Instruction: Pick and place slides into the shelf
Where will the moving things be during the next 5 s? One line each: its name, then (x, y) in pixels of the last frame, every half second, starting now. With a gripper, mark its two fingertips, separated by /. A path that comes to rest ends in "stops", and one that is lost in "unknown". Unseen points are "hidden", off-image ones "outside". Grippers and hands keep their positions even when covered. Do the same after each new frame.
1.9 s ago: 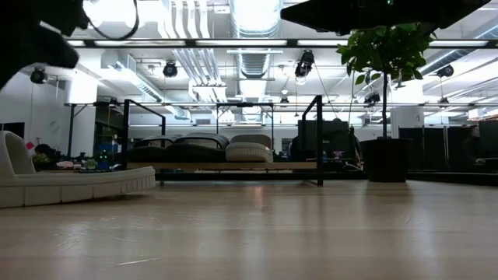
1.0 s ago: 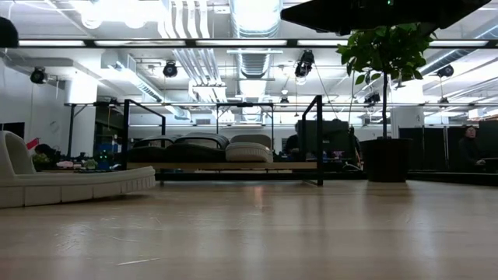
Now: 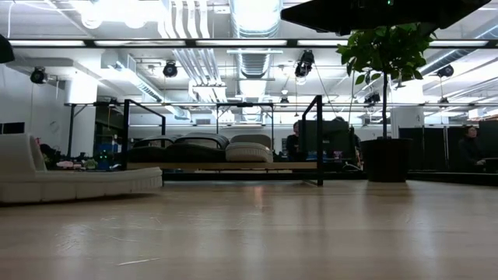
beige slide sandal: (64, 175) (69, 157) (87, 126) (123, 76) (142, 44) (158, 8) (151, 0) (148, 0) (149, 0) hidden hidden
robot's left gripper: outside outside (23, 90)/(23, 90) (83, 53)/(83, 53) (101, 28)/(101, 28) outside outside outside outside outside outside
robot's right gripper: (280, 17)/(280, 17) (280, 17)/(280, 17) (280, 17)/(280, 17) (280, 16)/(280, 16) outside outside outside outside outside outside outside

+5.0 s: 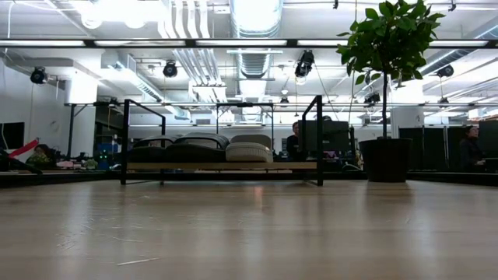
beige slide sandal: hidden hidden (175, 0) (232, 10) (303, 23) (294, 49) (289, 74) (289, 98) (291, 124) (294, 144) (295, 146)
robot's right gripper: outside outside outside outside (305, 3)/(307, 1) (279, 13)/(282, 10) (283, 57)/(286, 55) (275, 90)/(278, 87) (280, 110)/(283, 107) (287, 129)/(289, 127) (288, 140)/(291, 138)

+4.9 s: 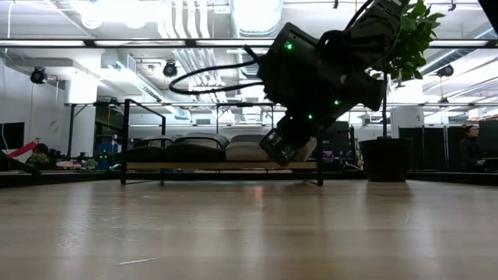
robot's left gripper: outside outside outside outside outside outside outside outside outside outside (125, 53)/(125, 53)
robot's right gripper: (287, 134)/(290, 132) (286, 153)/(291, 148) (274, 162)/(283, 152) (273, 141)/(281, 133) (216, 43)/(221, 53) outside outside outside (346, 17)/(346, 17) (345, 8)/(345, 8) (346, 7)/(346, 7)

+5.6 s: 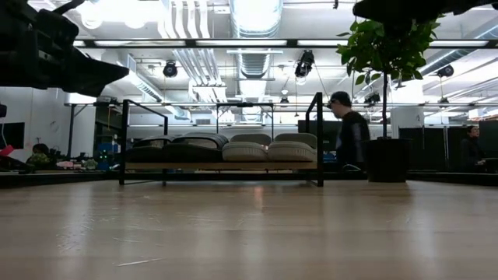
robot's right gripper: (352, 8)/(352, 8) (377, 21)/(377, 21) (378, 55)/(378, 55) (395, 66)/(395, 66) (395, 69)/(395, 69) (392, 73)/(392, 73) stops

